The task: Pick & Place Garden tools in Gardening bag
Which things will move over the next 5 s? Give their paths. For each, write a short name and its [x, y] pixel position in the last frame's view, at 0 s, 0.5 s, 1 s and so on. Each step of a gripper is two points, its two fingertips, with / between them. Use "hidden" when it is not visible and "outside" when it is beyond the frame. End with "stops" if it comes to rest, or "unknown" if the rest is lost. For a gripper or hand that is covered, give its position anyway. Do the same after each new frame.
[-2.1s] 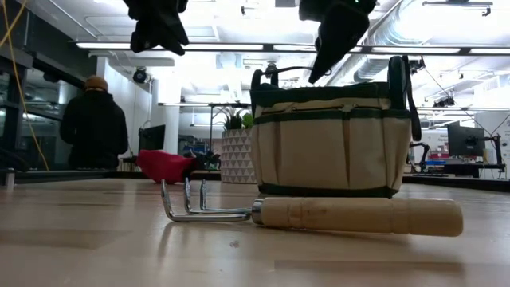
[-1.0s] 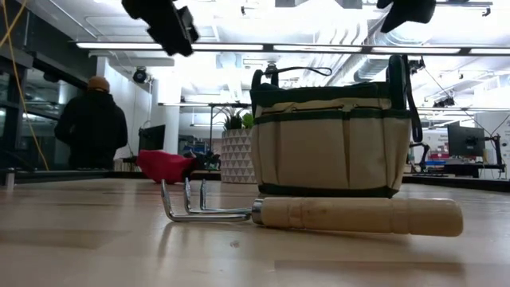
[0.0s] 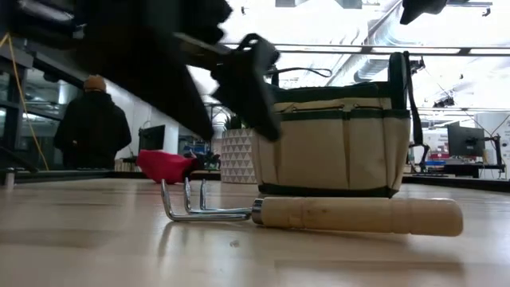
wooden-handled hand rake: [319, 214] [319, 214] [314, 215] [305, 217] [309, 220] [325, 233] [355, 225] [373, 221] stops
robot's left gripper: [277, 126]/[222, 117] [282, 191]/[231, 210] [257, 210]/[225, 222] [232, 240]/[224, 244] [229, 214]/[224, 214] [231, 77]/[230, 77] [258, 116]/[252, 109] [241, 134]/[217, 121] [240, 153]/[214, 146] [270, 165]/[243, 168] [266, 201]/[236, 209]

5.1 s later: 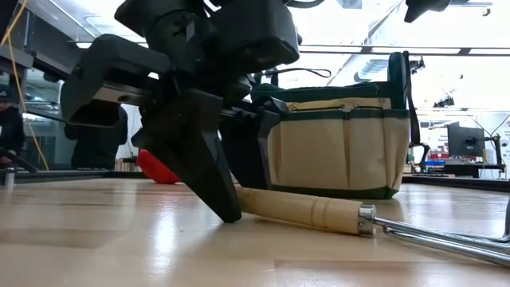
wooden-handled hand rake: [373, 221] [375, 219] [363, 141] [352, 63] [343, 0] [343, 1] [343, 1] [346, 2] [351, 1] hidden hidden
robot's left gripper: [265, 202]/[237, 209] [246, 208]/[237, 209] [189, 128]/[184, 119] outside outside outside outside outside outside outside outside
robot's right gripper: outside/[409, 21] outside/[409, 21] outside/[399, 13] outside outside outside outside [312, 2]/[310, 3] [312, 1]/[311, 3] outside outside

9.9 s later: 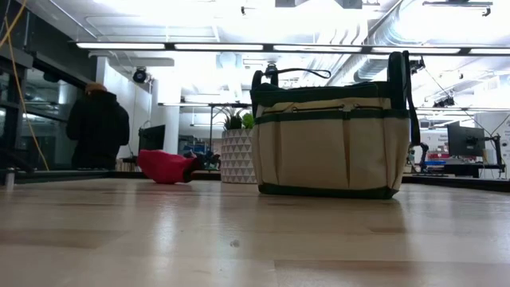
wooden-handled hand rake: hidden hidden hidden hidden hidden [306, 0] [325, 0] [299, 0] [273, 0] [232, 0] [233, 3]
robot's left gripper: outside outside outside outside outside outside outside outside [189, 7]/outside [187, 1]/outside outside

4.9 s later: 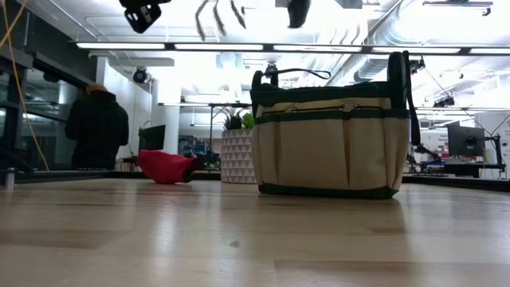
wooden-handled hand rake: [224, 0] [269, 14] [285, 37] [293, 55] [292, 65] [292, 73] [295, 84] [294, 91] [292, 99] [291, 102] [299, 94]
robot's right gripper: outside outside outside [250, 10]/[252, 16] [247, 23]/[249, 28] [249, 33]/[251, 38] [252, 46]/[255, 50] [250, 52]/[253, 56] [247, 66]/[250, 69] [246, 63]/[251, 70] [249, 48]/[252, 52]

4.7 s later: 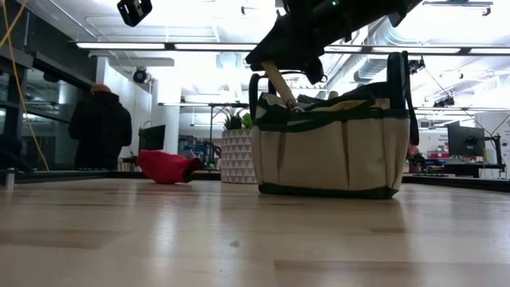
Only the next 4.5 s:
wooden-handled hand rake: [290, 101] [304, 88] [303, 94] [300, 96] [300, 96] [300, 96] [300, 98] [300, 99] [302, 100] [315, 100]
robot's left gripper: outside outside outside [177, 9]/outside [181, 24]/[180, 12] [181, 25]/[180, 13] [181, 24]/[179, 13] [179, 24]/[177, 12] stops
robot's right gripper: [246, 63]/[249, 67] [257, 50]/[259, 53] [258, 45]/[260, 52] [285, 29]/[286, 34] outside [249, 13]/[249, 13] [266, 49]/[266, 50] [266, 45]/[266, 45] [248, 46]/[248, 46] [291, 63]/[291, 63]

